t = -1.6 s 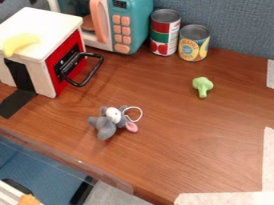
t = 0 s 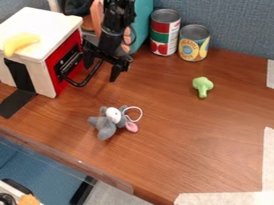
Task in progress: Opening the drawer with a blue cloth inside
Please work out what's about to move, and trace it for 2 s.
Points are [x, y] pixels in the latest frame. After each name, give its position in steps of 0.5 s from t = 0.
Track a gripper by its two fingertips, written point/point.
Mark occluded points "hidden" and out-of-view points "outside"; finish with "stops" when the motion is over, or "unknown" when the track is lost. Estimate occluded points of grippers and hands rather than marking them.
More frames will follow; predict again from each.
wooden drawer with red front and black handle: [43, 54] [46, 55] [53, 58] [65, 64] [77, 69]
black robot gripper: [87, 68]/[112, 81] [89, 79]/[103, 87] [95, 85]/[105, 90] [106, 83]/[121, 88] [118, 81]/[138, 86]

